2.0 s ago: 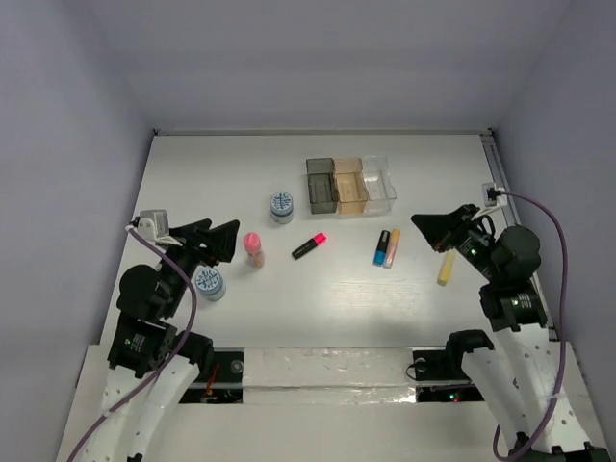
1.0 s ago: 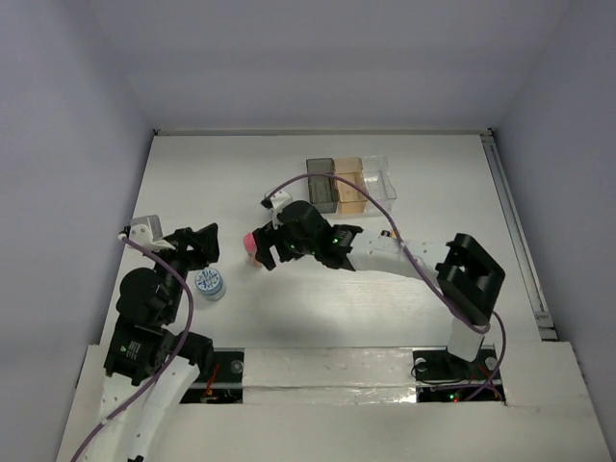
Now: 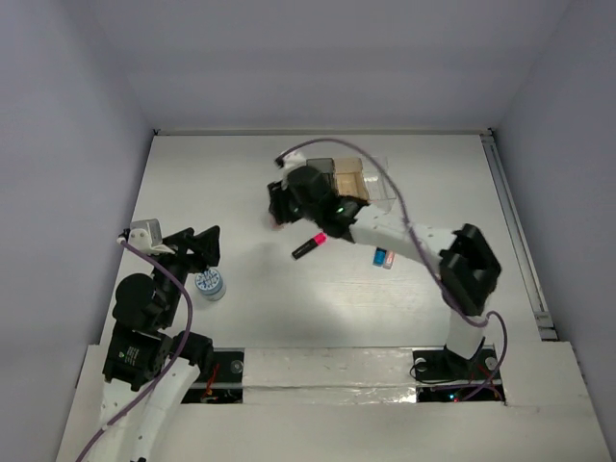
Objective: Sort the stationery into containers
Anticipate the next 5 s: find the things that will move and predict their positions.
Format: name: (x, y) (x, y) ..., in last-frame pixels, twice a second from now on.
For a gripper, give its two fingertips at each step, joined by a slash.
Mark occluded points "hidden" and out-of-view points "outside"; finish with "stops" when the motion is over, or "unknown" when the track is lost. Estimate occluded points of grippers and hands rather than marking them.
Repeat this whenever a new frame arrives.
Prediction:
pink-capped pencil tube: (277, 211) (369, 160) (378, 175) (377, 180) stops
blue patterned-lid jar: hidden (281, 207) (281, 207) (281, 207) (281, 207) (282, 207) (285, 206) (289, 206) (293, 206) (336, 155) (345, 163)
right gripper: (278, 221)/(271, 191) (366, 164)/(380, 163) (371, 174)/(387, 173) (362, 176)/(389, 174) (347, 174)/(369, 166) (286, 209)/(284, 178) (272, 212)/(294, 200) (278, 213)/(298, 202) (284, 214)/(302, 204) (326, 166)/(346, 161) (337, 169)/(356, 166)

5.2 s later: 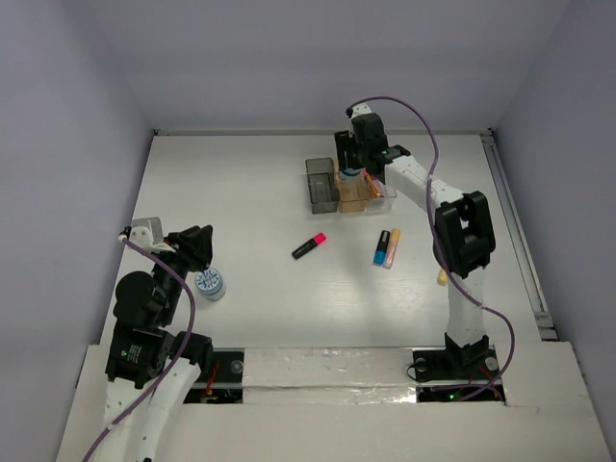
blue patterned-lid jar: (349, 166) (350, 181) hidden (350, 181) stops
blue patterned-lid jar: (210, 284) (210, 284) (210, 284) (209, 284) (209, 283) (218, 270) (279, 218) (350, 169) (353, 176) (353, 176) (357, 185)
left gripper: (196, 227)/(212, 226) (197, 227)/(209, 226) (197, 225)/(202, 226) (186, 227)/(200, 224) (177, 229)/(200, 222) (180, 229)/(203, 223) stops
right gripper: (341, 170)/(360, 167) (332, 177)/(354, 172) (291, 217)/(288, 195) (239, 293)/(223, 266) (219, 300)/(205, 270) (224, 291)/(212, 264) (279, 243)/(272, 214) (342, 190)/(341, 158) (345, 192)/(344, 159) (346, 184)/(348, 152) (349, 194)/(351, 162)

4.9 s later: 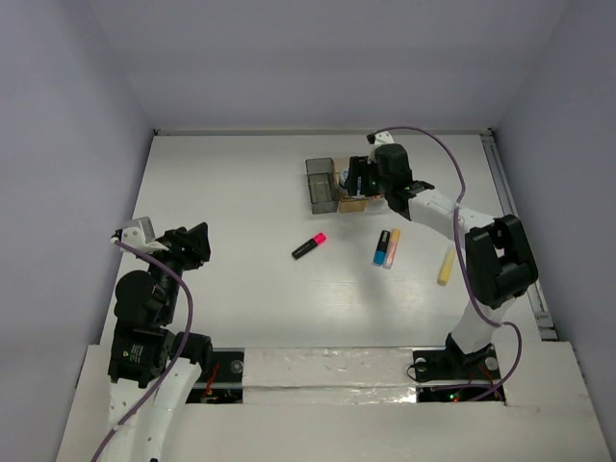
yellow highlighter: (447, 266) (447, 266) (447, 266) (447, 266) (447, 266) (447, 266) (437, 254) (424, 237) (362, 200) (327, 182) (328, 186)
left gripper: (184, 228)/(206, 223) (184, 228)/(206, 223) (184, 228)/(206, 223) (184, 228)/(205, 223) (209, 227)/(220, 227) (235, 231)/(246, 236) (259, 231)/(273, 246) (286, 228)/(299, 255) (305, 226)/(310, 257) (307, 230)/(310, 263) (312, 229)/(313, 257)
right gripper: (350, 194)/(352, 162) (346, 193)/(346, 161) (344, 190)/(345, 158) (350, 185)/(351, 159) (418, 216)/(410, 204) (463, 254)/(441, 235) (452, 248)/(431, 232) (431, 234)/(420, 225) (367, 196)/(355, 191) (333, 175)/(320, 171) (339, 178)/(316, 173)

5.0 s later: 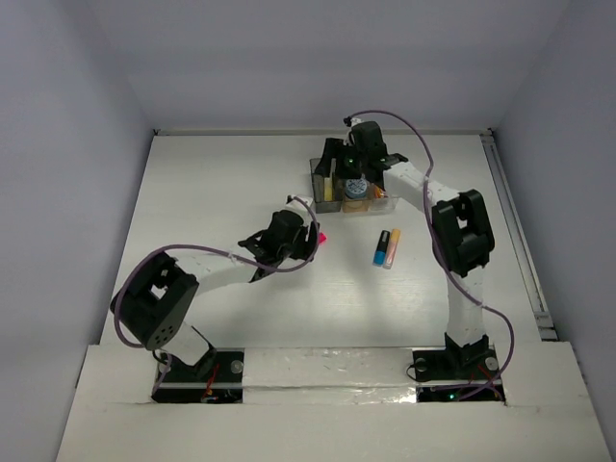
black highlighter with pink cap: (309, 245) (312, 246) (321, 208) (330, 173) (330, 174) hidden (317, 190) stops
orange highlighter: (392, 248) (392, 248) (392, 248) (392, 248) (392, 248) (392, 247) (393, 245) (399, 240) (406, 232) (421, 227) (419, 226)
left gripper: (312, 229)/(313, 257) (313, 236)/(317, 251) (317, 202)/(326, 210) (322, 170)/(334, 174) (323, 173)/(336, 177) (319, 176)/(336, 180) (333, 204)/(345, 217) (354, 230)/(363, 246) (369, 235)/(381, 244) (372, 241)/(391, 244) (365, 245)/(379, 248)
right gripper: (340, 178)/(316, 173) (361, 198)/(348, 185) (380, 228)/(365, 216) (398, 255)/(379, 245) (398, 256)/(382, 247) (398, 252)/(384, 246) (399, 249)/(387, 244) (404, 245)/(391, 240) (412, 239)/(399, 235) (425, 237)/(413, 233) (424, 235)/(411, 232)

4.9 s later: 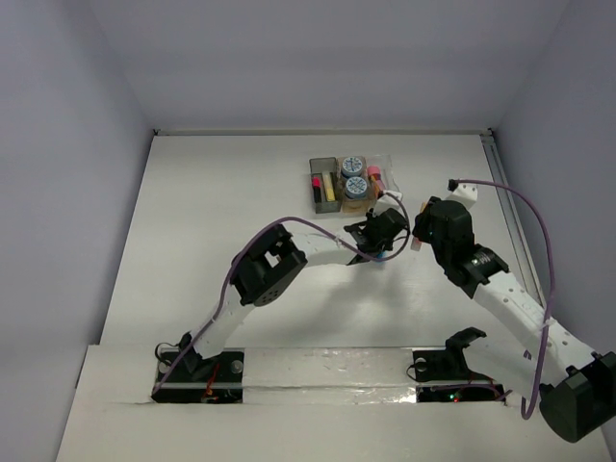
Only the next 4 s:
orange highlighter: (421, 226) (412, 223) (353, 204) (331, 183) (324, 185) hidden (324, 185) stops
black highlighter with blue cap: (379, 244) (340, 260) (319, 248) (299, 229) (304, 208) (324, 180) (333, 186) stops
left gripper: (373, 243)/(387, 245) (333, 255)/(347, 257) (312, 243)/(326, 244) (291, 223)/(306, 224) (296, 203)/(311, 204) (318, 175)/(333, 176) (323, 173)/(338, 177) (309, 151)/(331, 163) (249, 181)/(273, 189)
right gripper: (425, 236)/(413, 233) (418, 232)/(405, 226) (360, 207)/(346, 198) (341, 185)/(325, 176) (354, 195)/(335, 182) (386, 215)/(376, 195) (403, 229)/(393, 203) (412, 236)/(402, 209) (431, 237)/(429, 203)

